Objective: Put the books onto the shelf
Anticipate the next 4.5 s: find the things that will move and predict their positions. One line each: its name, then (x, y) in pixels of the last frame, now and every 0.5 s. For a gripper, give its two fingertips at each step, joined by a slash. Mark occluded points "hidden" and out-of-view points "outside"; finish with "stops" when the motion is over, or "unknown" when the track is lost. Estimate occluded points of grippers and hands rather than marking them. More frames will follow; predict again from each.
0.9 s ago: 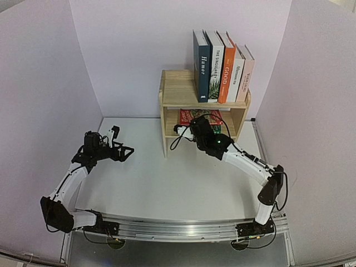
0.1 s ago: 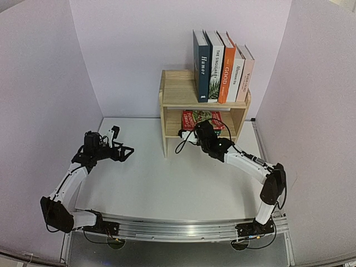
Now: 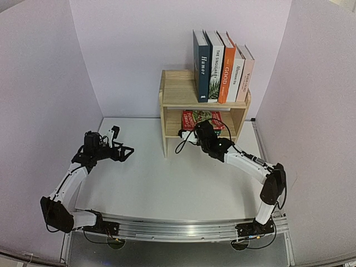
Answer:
left gripper: (134, 150)/(123, 144) (134, 151)/(123, 145) (134, 152)/(123, 146) (134, 152)/(123, 147) (134, 153)/(124, 147) (135, 154)/(124, 147) (135, 154)/(124, 147) (135, 154)/(124, 147) (134, 153)/(123, 148) (126, 152)/(113, 151)
right gripper: (196, 127)/(196, 131) (196, 125)/(196, 129) (196, 126)/(195, 132) (195, 127)/(195, 137) (199, 129)/(198, 140) (203, 131)/(202, 142) (202, 129)/(202, 140) (202, 129)/(201, 140) (201, 130)/(200, 140) (222, 150)/(215, 155)

